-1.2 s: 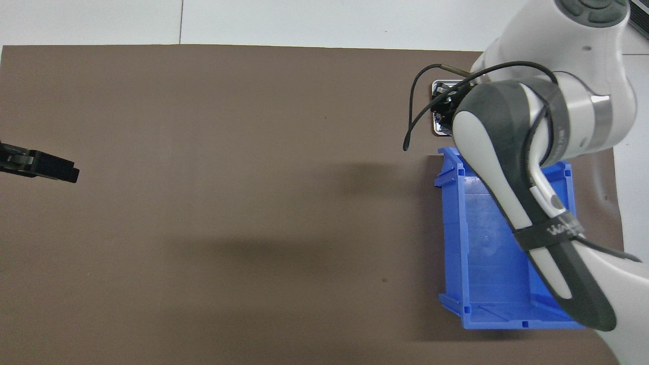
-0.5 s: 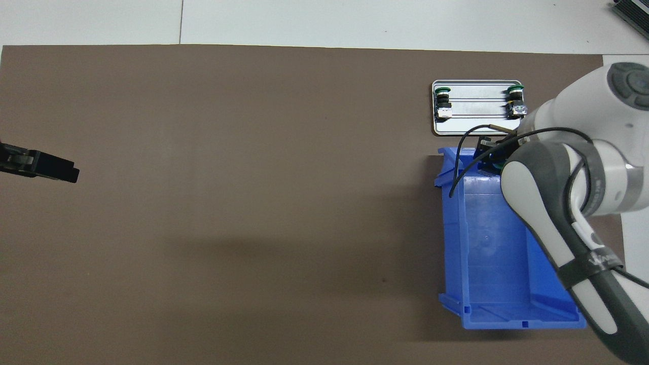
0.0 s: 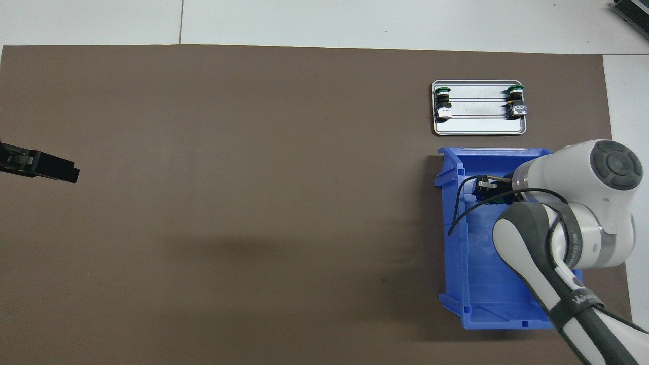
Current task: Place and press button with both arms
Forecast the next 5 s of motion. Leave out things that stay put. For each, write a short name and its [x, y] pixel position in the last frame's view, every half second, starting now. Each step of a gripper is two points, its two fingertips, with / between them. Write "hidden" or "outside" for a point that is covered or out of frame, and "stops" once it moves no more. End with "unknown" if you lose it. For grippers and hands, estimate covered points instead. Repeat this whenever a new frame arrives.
robot's right gripper: [496, 199]/[479, 195] [504, 201]/[487, 197] [505, 202]/[481, 196] [531, 185]/[494, 177] [588, 154]/[543, 143] outside/[592, 143] outside/[643, 170] outside/[632, 165] outside/[597, 179] [644, 180]/[588, 175] [646, 174]/[590, 172]

